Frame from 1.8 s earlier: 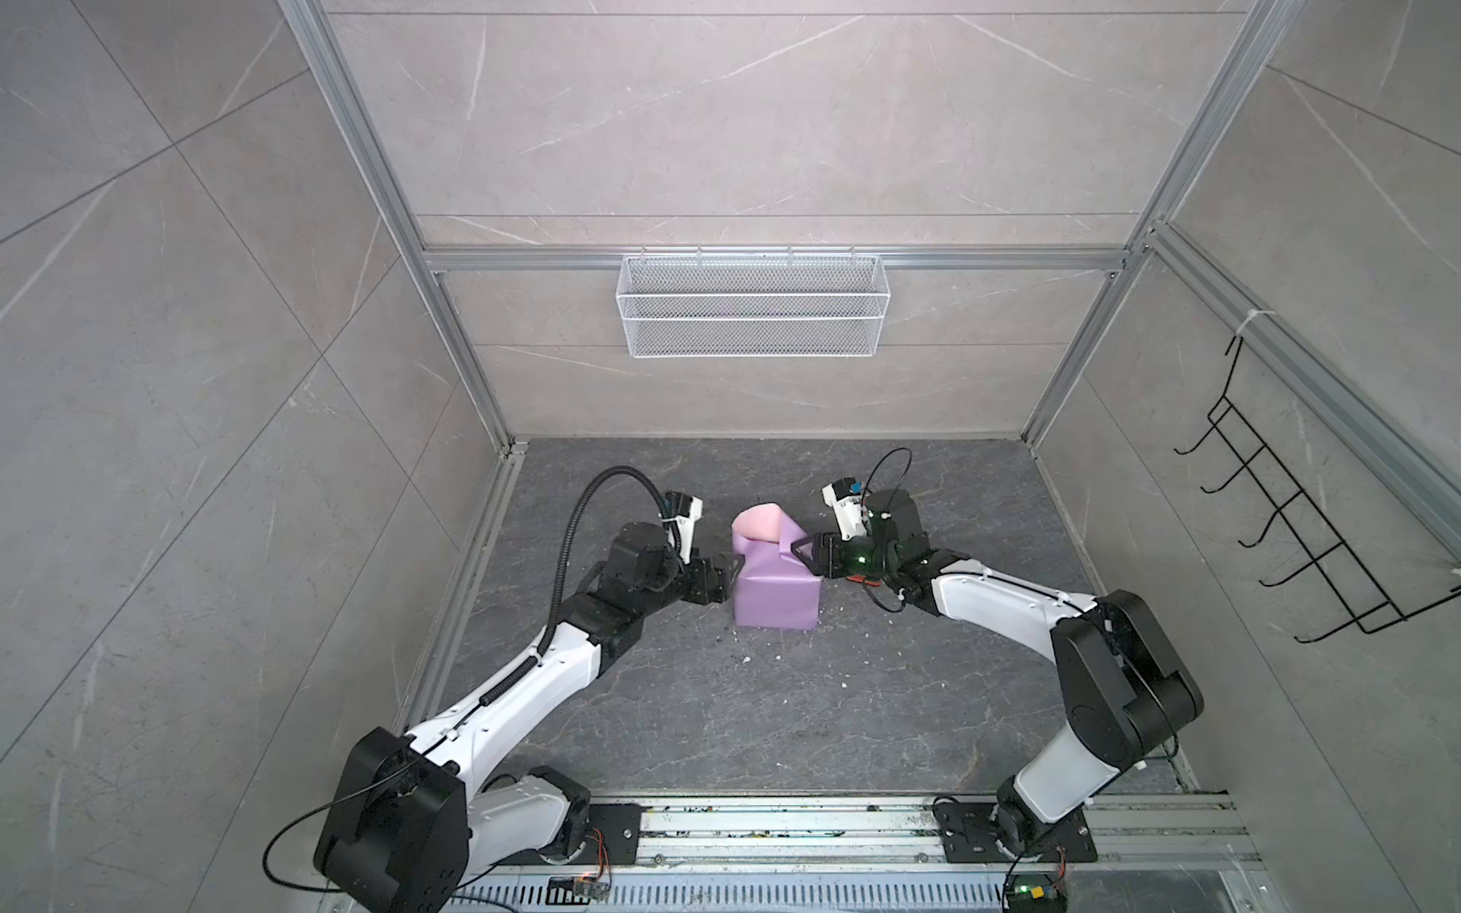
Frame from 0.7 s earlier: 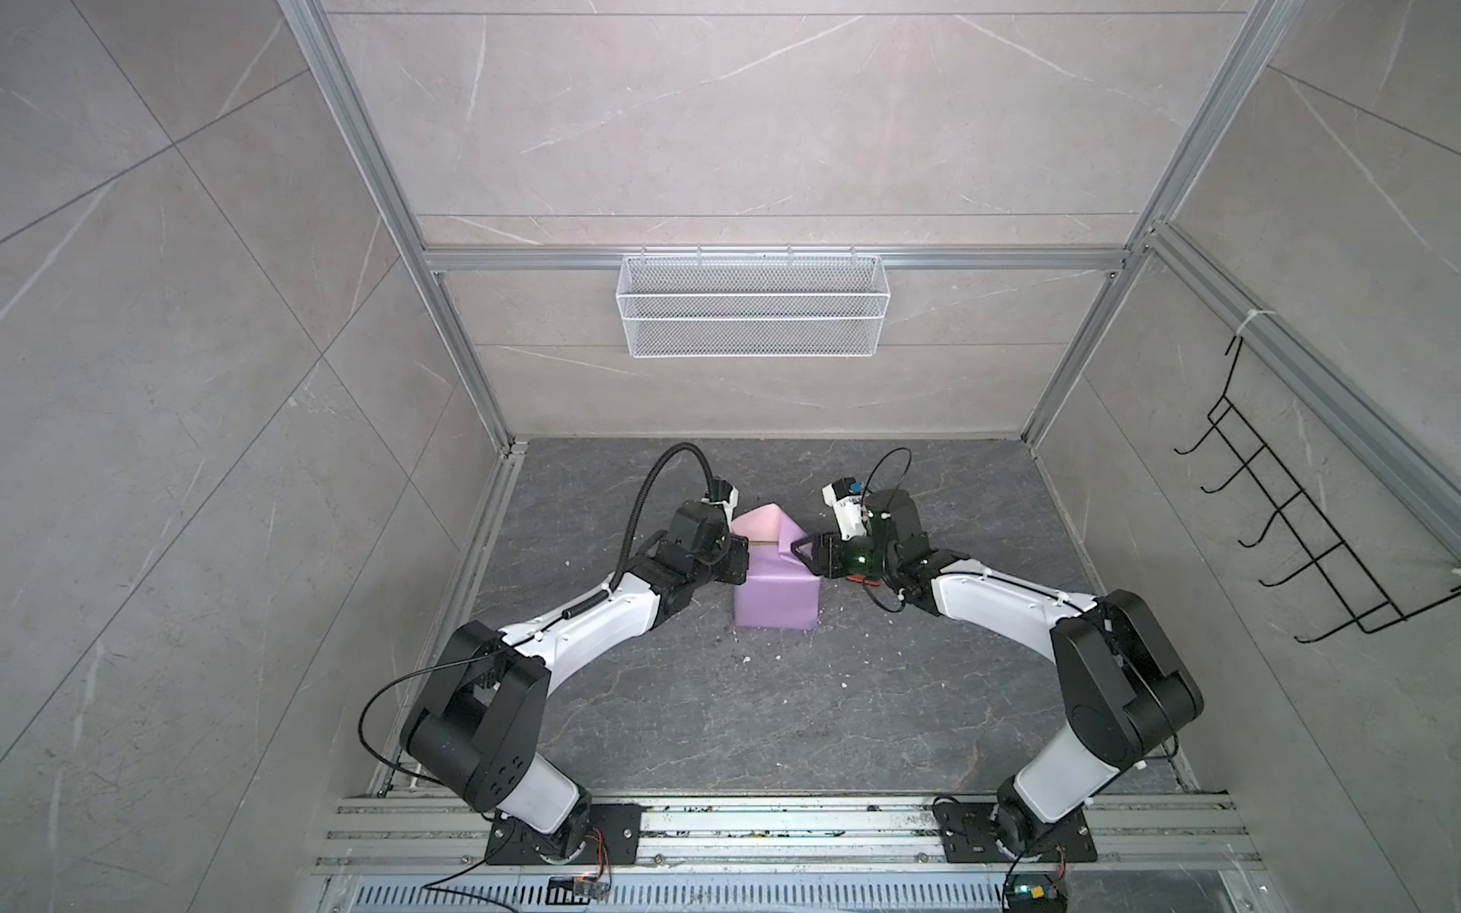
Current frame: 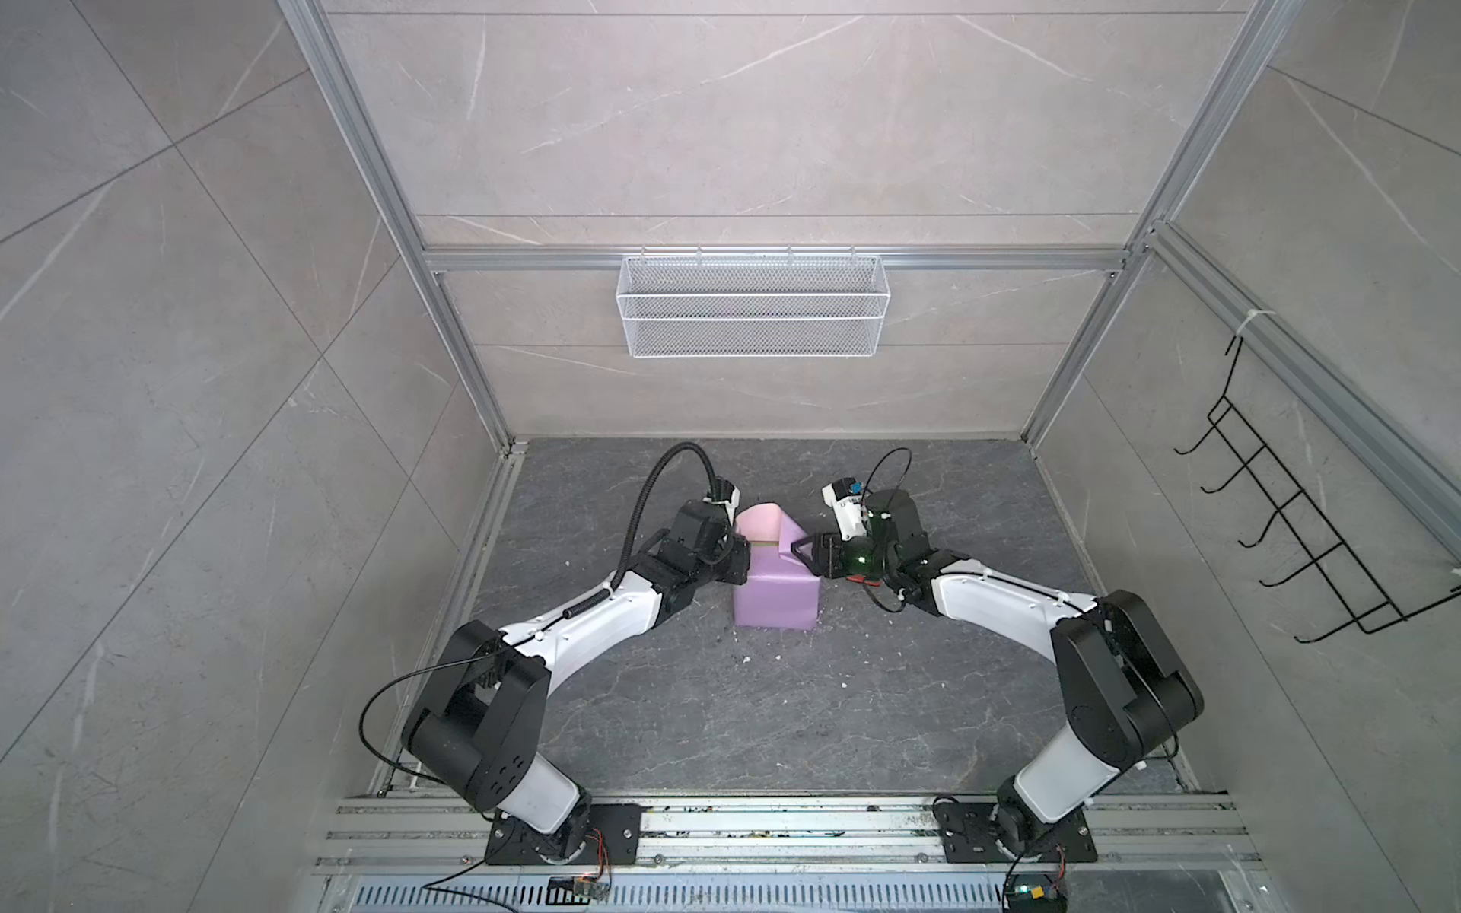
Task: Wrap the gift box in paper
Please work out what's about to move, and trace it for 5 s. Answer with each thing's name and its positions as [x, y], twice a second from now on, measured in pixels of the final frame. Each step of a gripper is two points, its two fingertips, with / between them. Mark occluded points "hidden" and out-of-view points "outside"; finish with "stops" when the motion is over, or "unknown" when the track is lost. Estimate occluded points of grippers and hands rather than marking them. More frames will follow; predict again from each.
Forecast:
left gripper: [749, 541]/[744, 550] [710, 539]/[705, 550] [733, 543]/[730, 552] [751, 546]/[749, 550] stops

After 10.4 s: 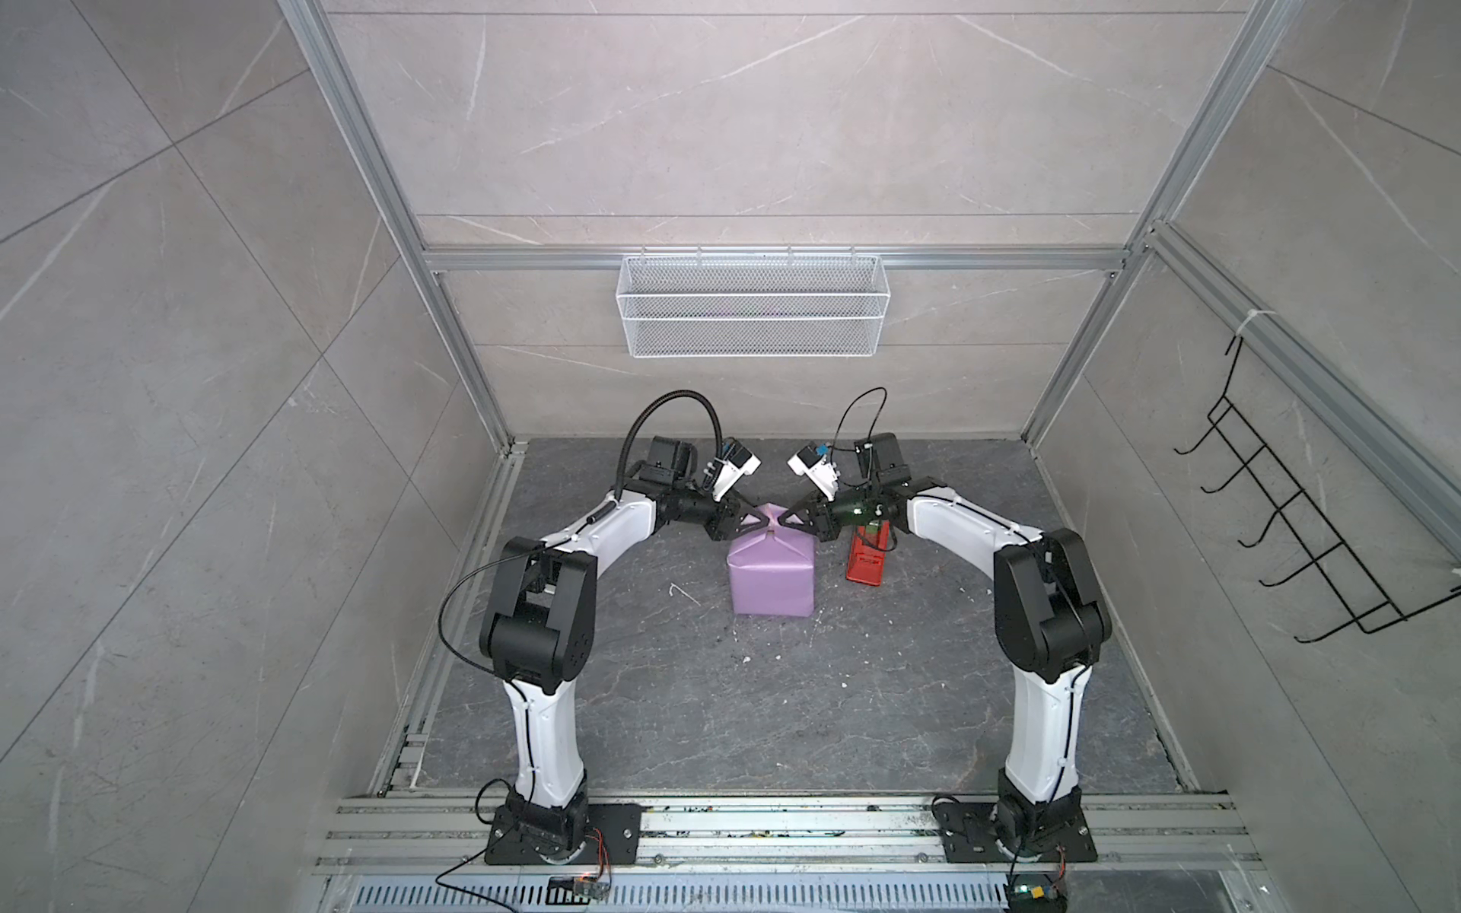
left gripper: [767, 523]/[765, 527] [772, 515]/[770, 520] [777, 509]/[774, 513] [778, 507]/[776, 512] [778, 510]/[776, 515] [778, 518]/[776, 522] [780, 530]/[777, 535] [779, 544]/[777, 549] [780, 554]/[777, 559] [782, 560]/[779, 564] [784, 566]/[782, 570]
right gripper: [776, 518]/[778, 523] [776, 518]/[778, 523] [776, 518]/[778, 523] [778, 519]/[780, 523] [785, 525]/[787, 530] [784, 544]/[786, 548] [788, 547]/[789, 551] [788, 548]/[789, 552] [788, 548]/[788, 552] [785, 541]/[786, 546] [781, 535]/[783, 541]

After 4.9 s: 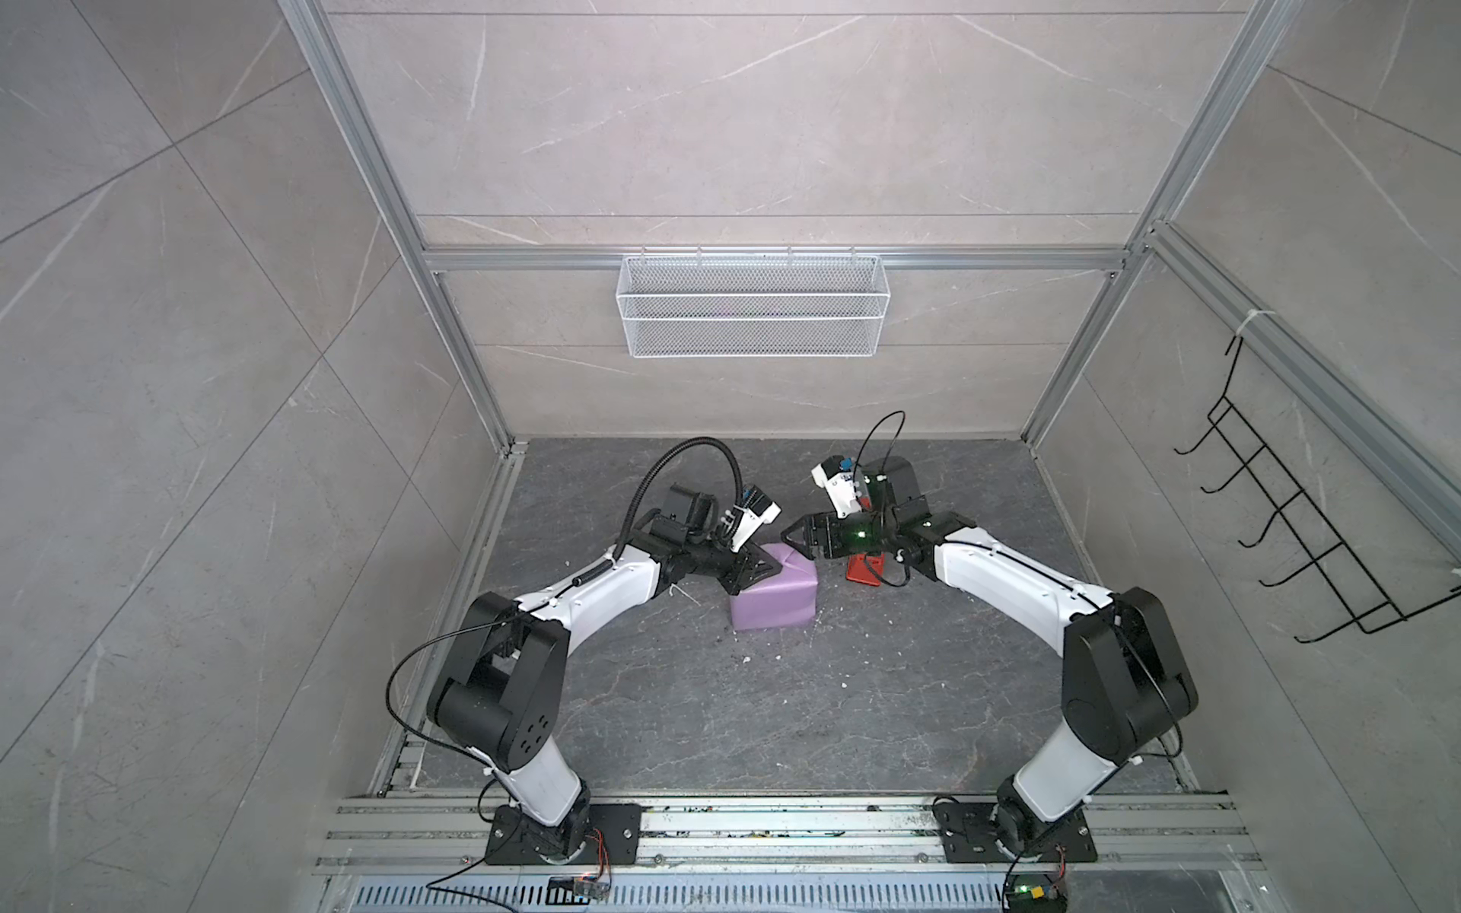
left gripper: [783, 564]/[781, 568] [786, 572]/[784, 577] [763, 559]/[760, 564] [765, 557]/[762, 561] [764, 561]/[761, 565] [760, 562]/[758, 567] [744, 552]/[742, 557] [749, 557]/[746, 561] stops
right gripper: [781, 532]/[783, 539] [781, 546]/[783, 551] [783, 552]/[783, 557] [783, 552]/[783, 557] [779, 561]/[781, 565] stops

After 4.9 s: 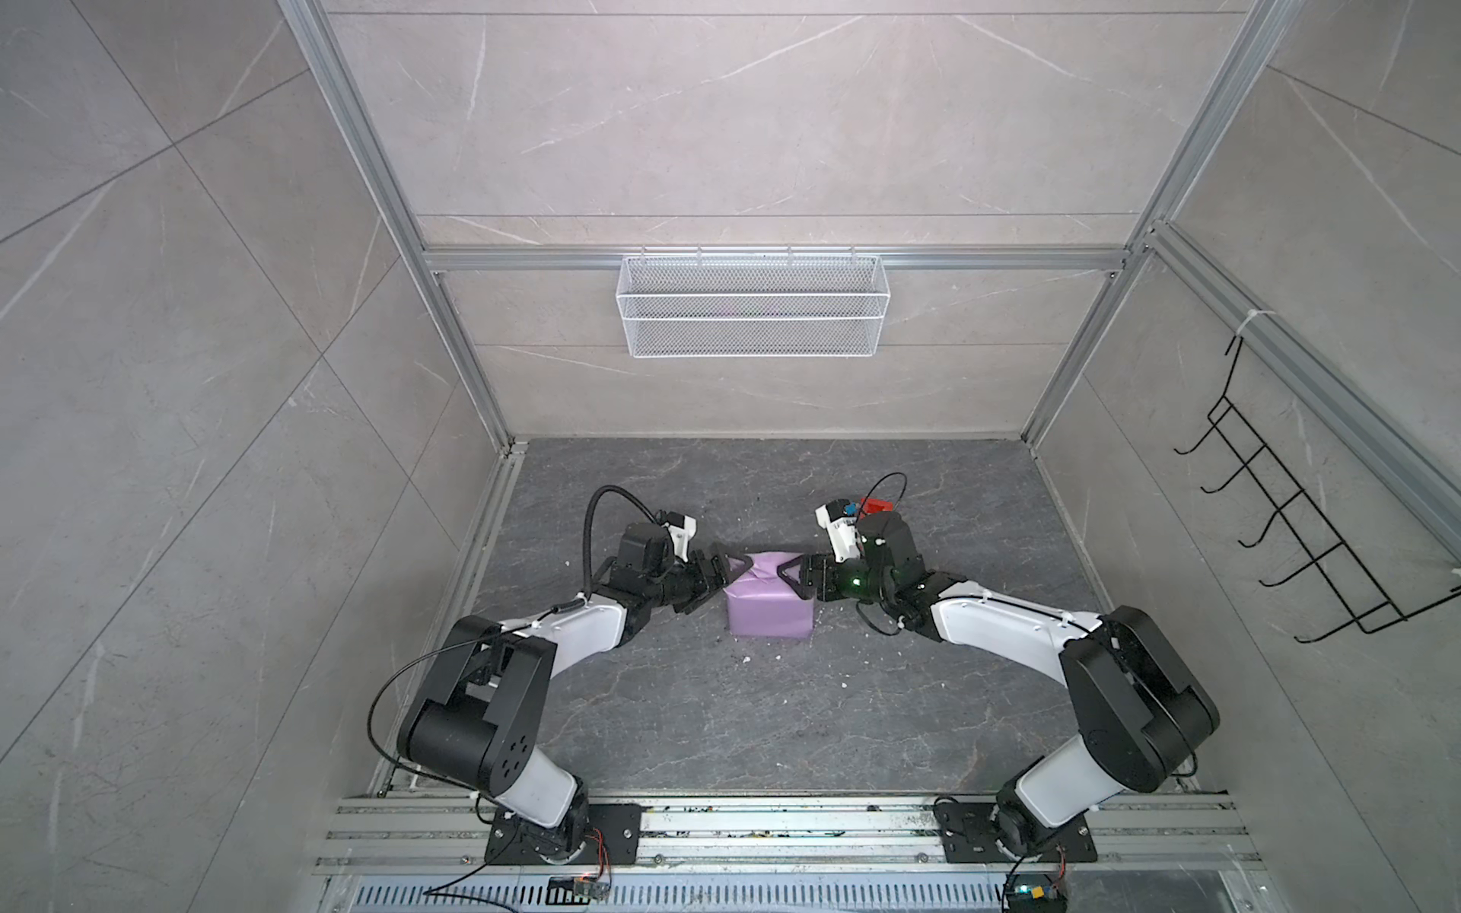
right gripper: [776, 566]/[776, 571] [781, 573]/[781, 577] [808, 552]/[810, 561] [855, 533]/[858, 542] [870, 529]/[872, 538] [865, 536]/[867, 544] [861, 541]/[863, 546] [863, 539]/[863, 543] [863, 523]/[863, 527] [866, 507]/[866, 511] [869, 493]/[869, 495]

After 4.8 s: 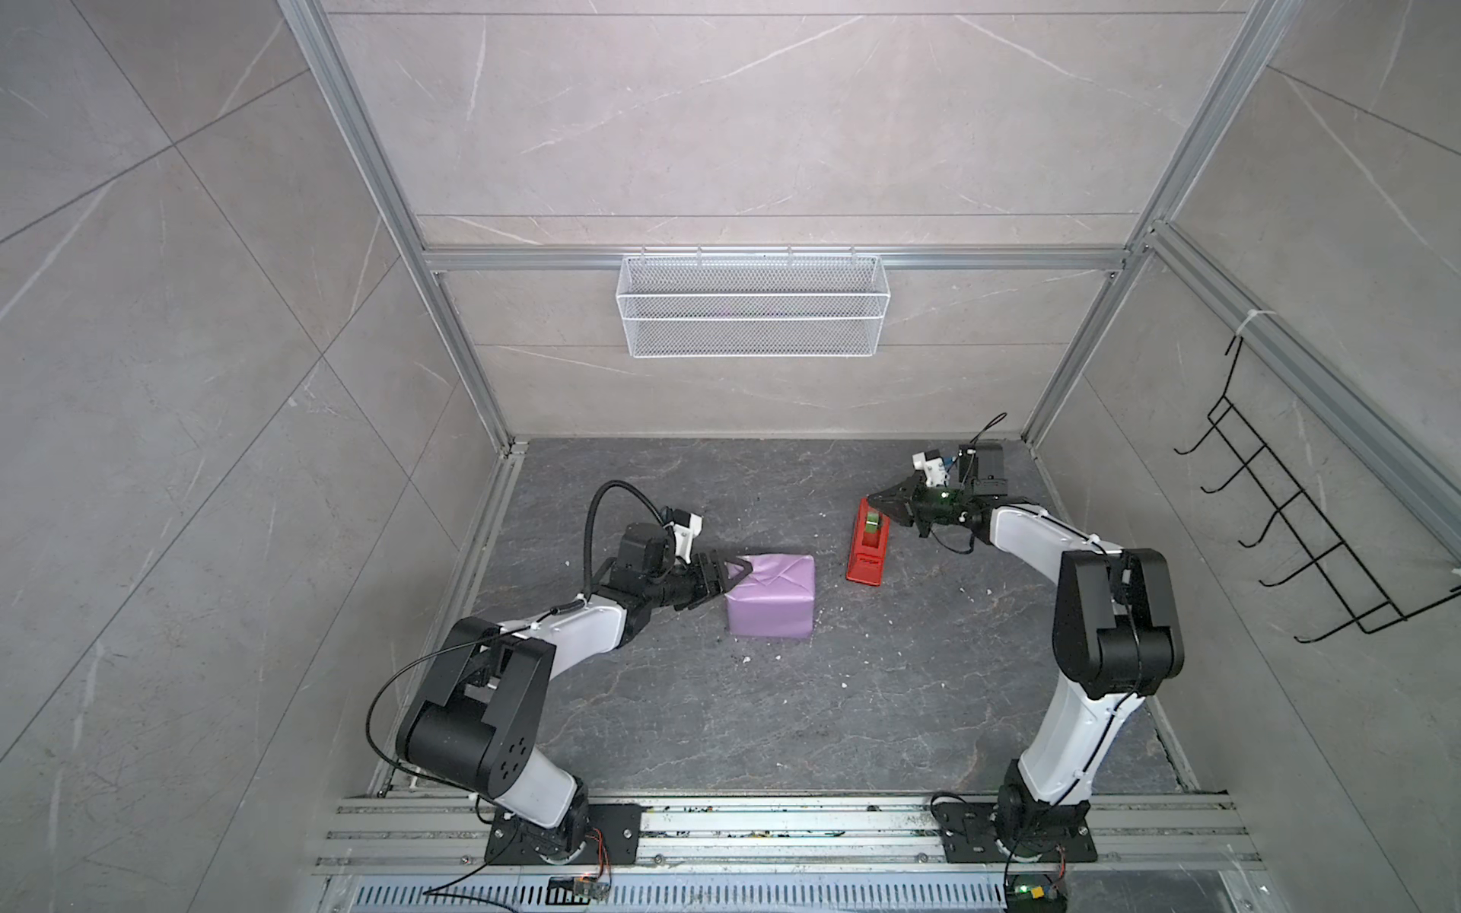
right gripper: [868, 498]/[868, 500] [872, 486]/[872, 488] [861, 543]/[861, 546] [858, 573]/[858, 575] [860, 577]/[860, 580] [862, 569]/[862, 572] [863, 559]/[863, 561] [785, 574]/[785, 578] [752, 577]/[752, 581] stops

